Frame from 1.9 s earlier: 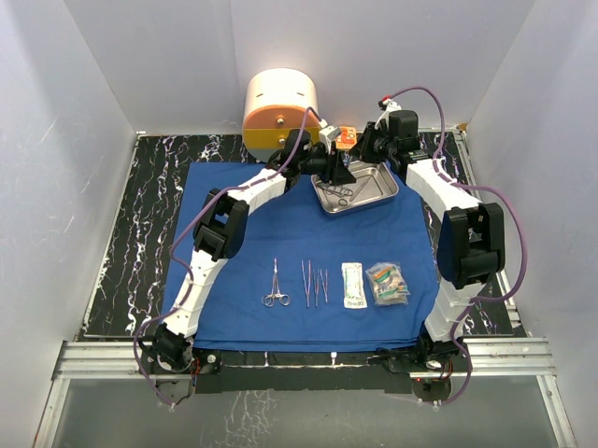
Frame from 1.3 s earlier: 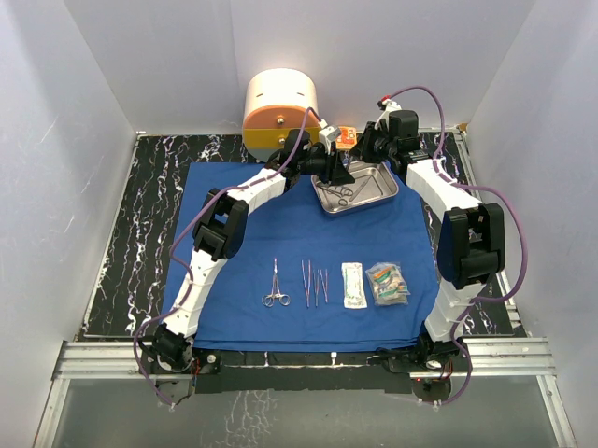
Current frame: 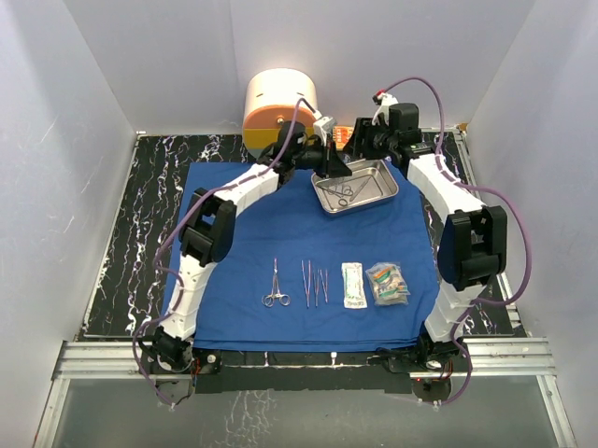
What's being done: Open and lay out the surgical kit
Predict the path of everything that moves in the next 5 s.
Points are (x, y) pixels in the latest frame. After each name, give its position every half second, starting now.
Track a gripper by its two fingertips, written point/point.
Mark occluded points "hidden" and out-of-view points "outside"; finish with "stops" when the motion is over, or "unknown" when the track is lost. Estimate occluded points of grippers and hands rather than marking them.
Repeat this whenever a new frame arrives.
steel ring-handled forceps: (346, 175) (303, 194) (264, 254) (252, 277) (250, 278) (250, 280) (250, 280) (249, 281) stops
robot's left gripper: (351, 173)/(352, 173) (316, 196)/(317, 197) (272, 267)/(273, 267) (263, 280)/(264, 280) (260, 279)/(261, 278) (259, 282)/(260, 281) (258, 282)/(260, 281) (256, 283)/(258, 281) (255, 284)/(260, 280) (252, 286)/(262, 279) (249, 286)/(260, 279)
robot's right gripper: (345, 149)/(360, 149) (342, 137)/(366, 130) (348, 171)/(374, 163) (351, 170)/(377, 161) (349, 172)/(375, 162) (348, 176)/(373, 167) stops

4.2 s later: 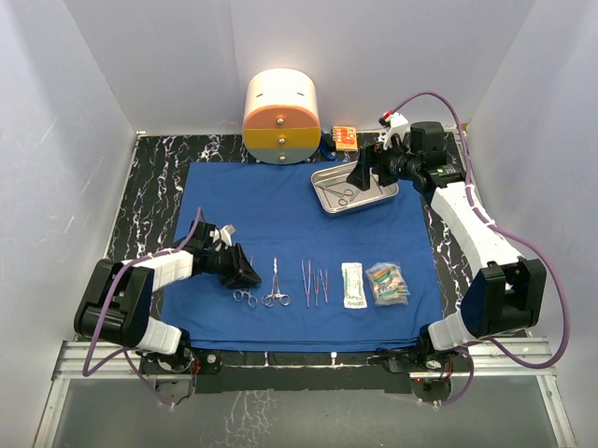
robot's left gripper: (254, 284)/(260, 280) (252, 286)/(262, 279) (248, 287)/(258, 279) (245, 287)/(253, 282) (233, 269)/(245, 265) (239, 254)/(259, 261) (240, 253)/(260, 267) (238, 253)/(257, 269) (235, 252)/(255, 268) (233, 251)/(253, 267) (244, 231)/(267, 248)
robot's right gripper: (347, 178)/(372, 170) (347, 178)/(372, 170) (347, 178)/(372, 170) (347, 180)/(372, 171) (347, 182)/(372, 173) (347, 182)/(372, 173) (347, 182)/(371, 174) (347, 182)/(371, 174) (347, 182)/(371, 174) (347, 182)/(371, 174) (354, 188)/(378, 178)

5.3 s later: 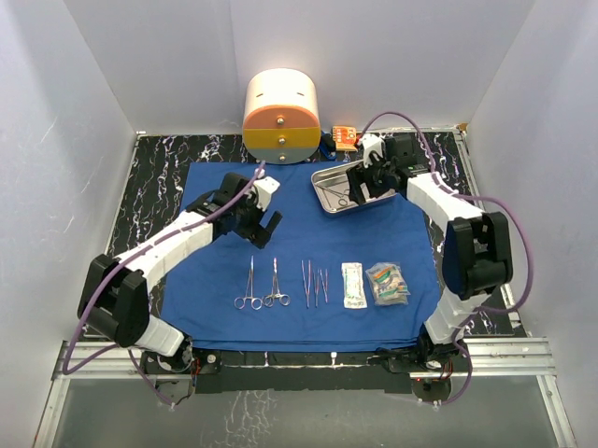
robot's left gripper: (242, 220)/(268, 239) (232, 205)/(260, 217) stops
robot's right gripper: (350, 197)/(370, 185) (350, 182)/(368, 176) (332, 185)/(348, 175) (330, 194)/(342, 185) (342, 186)/(347, 184) (332, 190)/(342, 184) (323, 187)/(332, 180) (328, 182)/(332, 180) (336, 182)/(338, 181) (340, 182)/(345, 180) (338, 181)/(345, 179)

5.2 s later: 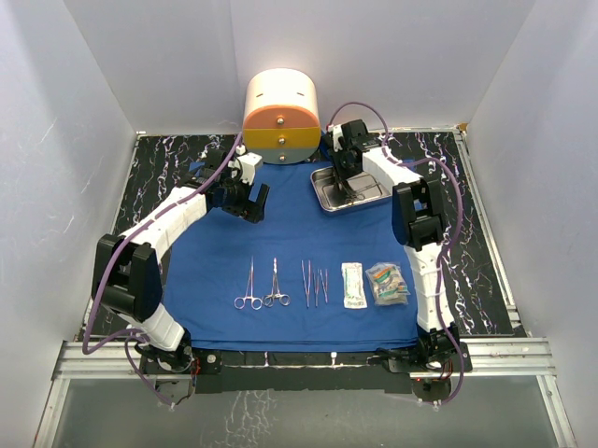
steel surgical scissors: (349, 191) (348, 191) (347, 191) (347, 191) (347, 191) (347, 191) (347, 191) (347, 190) (345, 189) (338, 192) (336, 194)
robot's left gripper: (236, 206)/(263, 217) (236, 206)/(263, 217) (230, 207)/(258, 217) (247, 199)/(273, 206) (254, 201)/(278, 206) (253, 203)/(278, 208) (253, 202)/(277, 208) (252, 203)/(277, 208) (253, 198)/(278, 203) (280, 190)/(302, 195) (303, 185)/(322, 189)
robot's right gripper: (337, 180)/(344, 178) (338, 178)/(340, 177) (338, 176)/(340, 175) (337, 161)/(339, 160) (331, 170)/(339, 165) (330, 183)/(337, 179) (330, 181)/(335, 178) (333, 179)/(336, 178) (334, 177)/(336, 176) (333, 163)/(335, 162) (332, 161)/(337, 159)

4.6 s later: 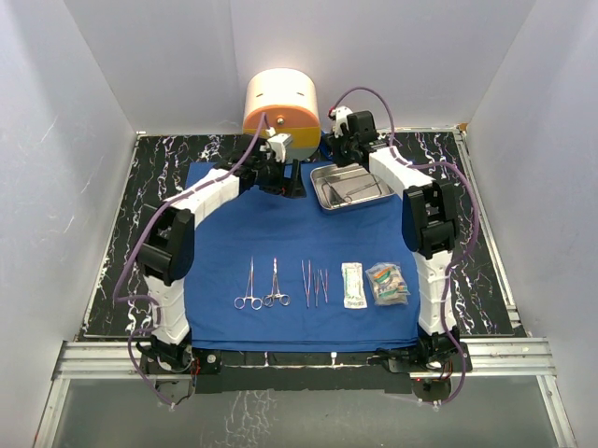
steel surgical scissors: (336, 194) (336, 194) (336, 194) (337, 193) (340, 190) (343, 186) (340, 182) (336, 180) stops
robot's left gripper: (285, 190)/(307, 195) (303, 185)/(322, 189) (296, 194)/(315, 197) (295, 196)/(314, 200) (294, 196)/(313, 201) (296, 193)/(315, 198) (305, 180)/(323, 185) (325, 176)/(339, 181) (333, 175)/(344, 178) (338, 173)/(346, 175) (340, 175)/(343, 175)
robot's right gripper: (333, 160)/(335, 160) (331, 163)/(338, 160) (323, 184)/(330, 181) (326, 179)/(330, 178) (330, 176)/(332, 176) (339, 170)/(341, 169) (339, 154)/(341, 153) (338, 160)/(340, 160) stops

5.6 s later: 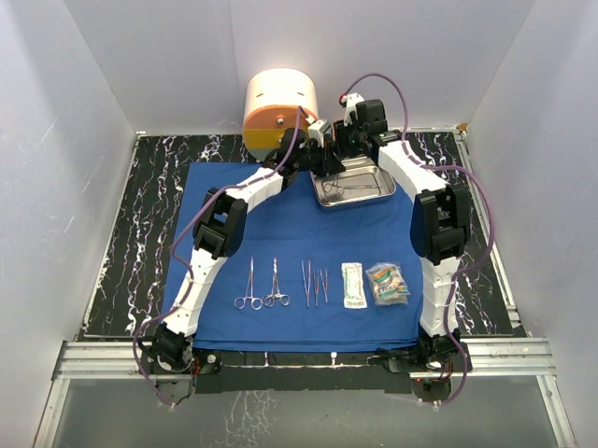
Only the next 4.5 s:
steel surgical scissors: (334, 175) (323, 163) (282, 217) (269, 240) (256, 263) (248, 278) stops
robot's left gripper: (344, 169)/(346, 169) (335, 154)/(337, 155) (289, 207)/(292, 207) (262, 272)/(264, 271) (256, 274)/(259, 273) (254, 273)/(257, 273) (251, 280)/(254, 280) stops
robot's right gripper: (336, 150)/(346, 148) (346, 118)/(362, 112) (348, 154)/(364, 148) (353, 161)/(369, 155) (353, 163)/(368, 156) (350, 164)/(365, 158) stops

